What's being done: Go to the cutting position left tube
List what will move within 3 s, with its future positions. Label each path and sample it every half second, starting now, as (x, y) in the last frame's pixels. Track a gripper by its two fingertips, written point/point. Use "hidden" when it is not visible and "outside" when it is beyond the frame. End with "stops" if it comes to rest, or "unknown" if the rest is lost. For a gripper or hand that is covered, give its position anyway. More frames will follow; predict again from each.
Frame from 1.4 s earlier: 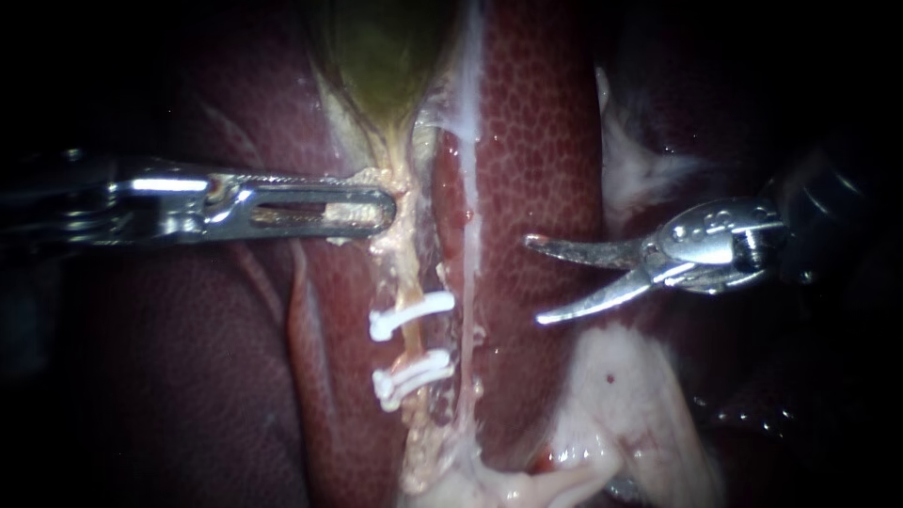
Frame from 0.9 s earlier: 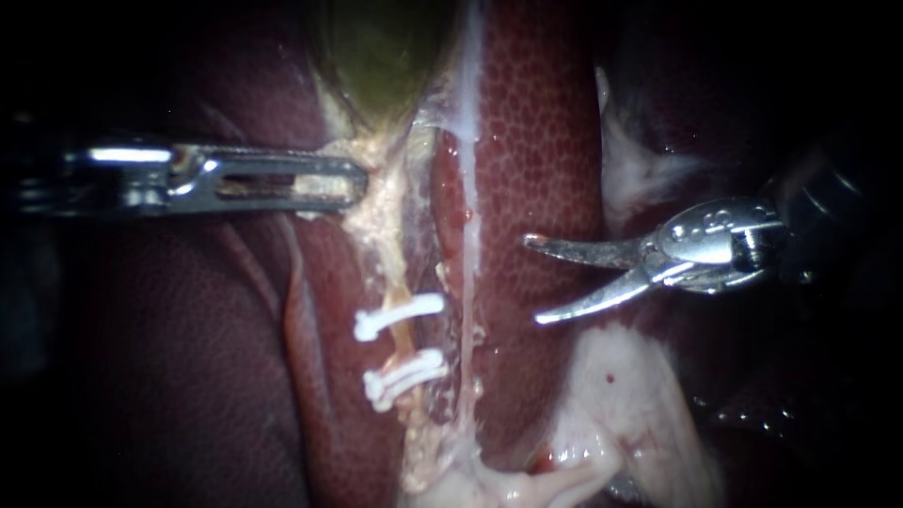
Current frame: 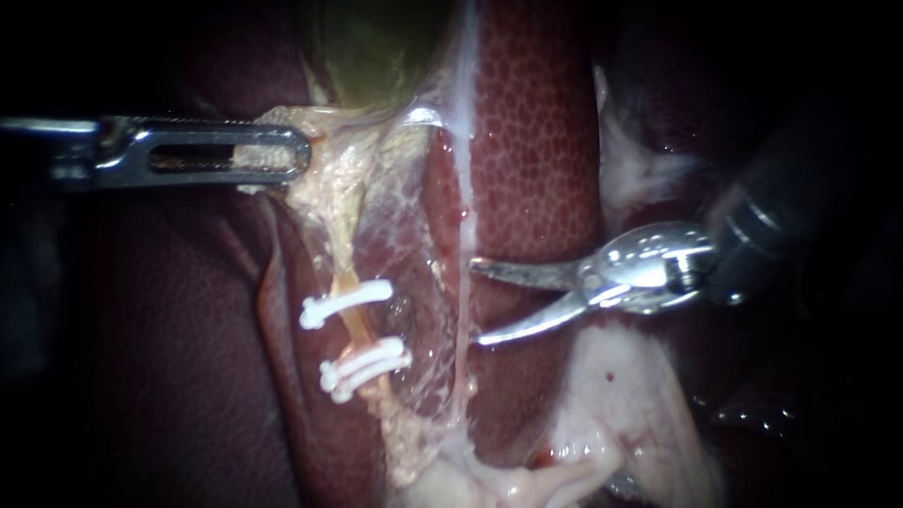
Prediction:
right gripper: (470, 265)/(478, 341) (384, 301)/(378, 368) (363, 316)/(347, 378) (341, 327)/(336, 392) (301, 327)/(301, 391) (267, 326)/(271, 388) (261, 327)/(265, 389)

